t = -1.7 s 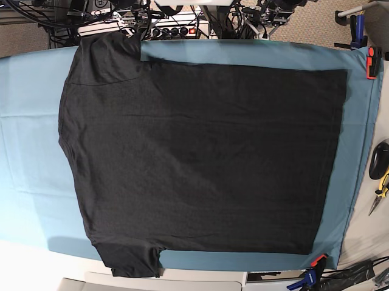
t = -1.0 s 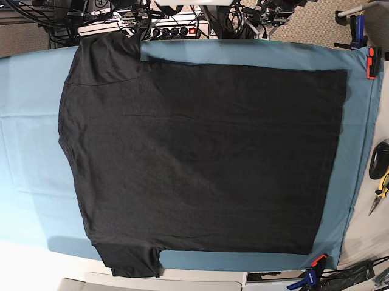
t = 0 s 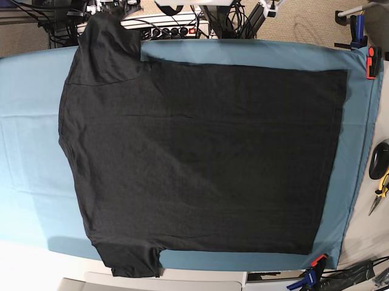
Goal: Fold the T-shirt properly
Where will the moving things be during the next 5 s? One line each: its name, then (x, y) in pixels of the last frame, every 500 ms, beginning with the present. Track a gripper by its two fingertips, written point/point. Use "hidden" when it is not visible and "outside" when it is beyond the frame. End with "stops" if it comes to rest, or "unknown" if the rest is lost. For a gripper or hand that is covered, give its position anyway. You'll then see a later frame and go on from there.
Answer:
robot's left gripper: outside outside outside (249, 12)/(248, 12) (276, 53)/(275, 52) (274, 51)/(274, 50) (270, 56)/(269, 55) (265, 56)/(264, 54) (266, 62)/(264, 61) (267, 60)/(265, 59) (267, 65)/(265, 64)
robot's right gripper: (120, 12)/(120, 12) outside (68, 17)/(68, 17) (35, 63)/(34, 63) (77, 74)/(77, 74) (68, 66)/(68, 66) (71, 76)/(71, 76) (81, 77)/(71, 74) (86, 80)/(79, 75) (96, 76)/(90, 71) (98, 65)/(91, 60)

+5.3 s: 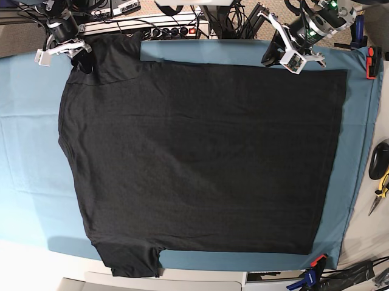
robot's left gripper: (268, 66)/(266, 65) (268, 65)/(267, 64) (268, 65)/(267, 64) (278, 72)/(272, 68) (336, 95)/(319, 92) (351, 89)/(340, 92) (348, 85)/(337, 87) (338, 81)/(334, 82) (339, 83)/(338, 83) (340, 78)/(339, 78) (333, 63)/(333, 63)
robot's right gripper: (96, 64)/(89, 60) (73, 64)/(65, 59) (90, 67)/(82, 62) (91, 58)/(87, 57) (92, 56)/(91, 56) (92, 56)/(91, 56) (92, 56)/(91, 56) (92, 56)/(91, 56) (95, 57)/(95, 57) (94, 49)/(93, 49) (96, 32)/(95, 32)

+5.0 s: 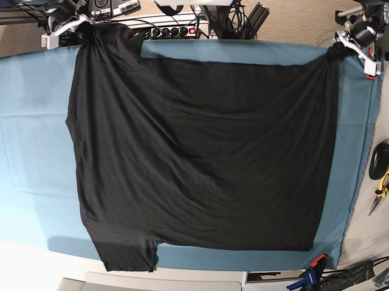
black T-shirt: (196, 150) (195, 149) (194, 148) (194, 147) (195, 142) (194, 137) (192, 135) (192, 141) (190, 145) (190, 158) (191, 160)
robot's left gripper: (333, 63)/(333, 63) (330, 59)/(330, 59) (326, 55)/(326, 55) (328, 54)/(327, 53) (347, 57)/(346, 57) (346, 47)/(345, 47) (346, 55)/(345, 55) (349, 76)/(348, 76) (349, 87)/(348, 87) (356, 100)/(355, 99) (350, 108)/(349, 108)
robot's right gripper: (96, 32)/(95, 32) (87, 31)/(87, 31) (88, 36)/(88, 36) (64, 46)/(64, 46) (51, 45)/(50, 45) (51, 33)/(50, 33) (51, 36)/(51, 36) (51, 71)/(51, 71) (65, 103)/(64, 103) (62, 123)/(61, 123) (65, 128)/(64, 128)

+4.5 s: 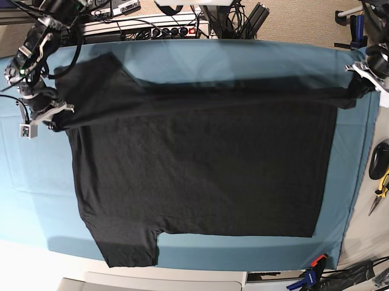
black T-shirt: (190, 158) (191, 160) (191, 161) (191, 162) (191, 162) (191, 162) (191, 162) (191, 162) (191, 162) (192, 163) (193, 165)
robot's left gripper: (356, 100)/(355, 99) (350, 108)/(349, 108) (337, 126)/(336, 125) (344, 135)/(343, 135) (346, 136)/(333, 133) (350, 135)/(337, 133) (349, 129)/(335, 127) (372, 130)/(359, 131) stops
robot's right gripper: (62, 123)/(61, 123) (65, 128)/(64, 128) (64, 129)/(63, 129) (63, 129)/(62, 129) (66, 131)/(56, 129) (43, 125)/(33, 121) (39, 109)/(32, 104) (57, 86)/(51, 81) (60, 83)/(60, 82) (70, 95)/(69, 95) (106, 145)/(105, 145)

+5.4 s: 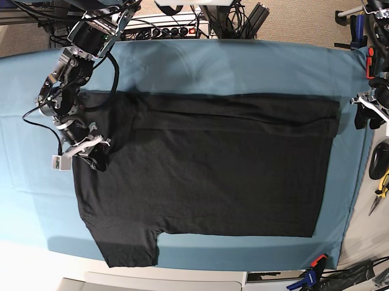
robot's left gripper: (374, 130)/(361, 130) (374, 130)/(361, 130) (374, 130)/(361, 130) (372, 126)/(359, 126) (372, 127)/(359, 127) (373, 124)/(360, 125) (360, 108)/(349, 110) (356, 110)/(347, 113) (344, 110)/(335, 114) (341, 112)/(337, 113) (340, 114)/(339, 114)
robot's right gripper: (109, 165)/(108, 164) (99, 169)/(99, 169) (103, 169)/(93, 167) (57, 147)/(51, 141) (66, 109)/(58, 101) (88, 113)/(78, 107) (84, 108)/(82, 107) stops

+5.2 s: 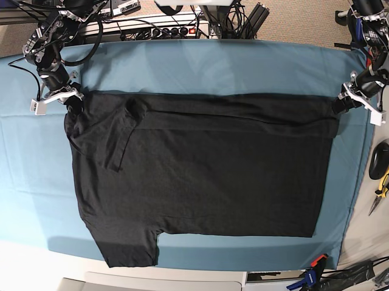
black T-shirt: (194, 166) (193, 166) (191, 157) (190, 145) (190, 135) (188, 126) (187, 121) stops
robot's left gripper: (339, 114)/(339, 114) (340, 107)/(339, 107) (341, 95)/(341, 96) (342, 78)/(342, 78) (342, 68)/(341, 68) (335, 49)/(334, 50) (334, 54)/(334, 54) (337, 53)/(330, 53) (369, 68)/(361, 68) (377, 79)/(368, 78) (379, 95)/(371, 95)
robot's right gripper: (85, 109)/(84, 108) (75, 104)/(74, 103) (72, 89)/(70, 89) (69, 74)/(68, 73) (69, 66)/(68, 66) (60, 64)/(58, 64) (63, 64)/(62, 63) (67, 65)/(60, 63) (55, 67)/(47, 64) (26, 77)/(19, 73) (12, 134)/(5, 130)

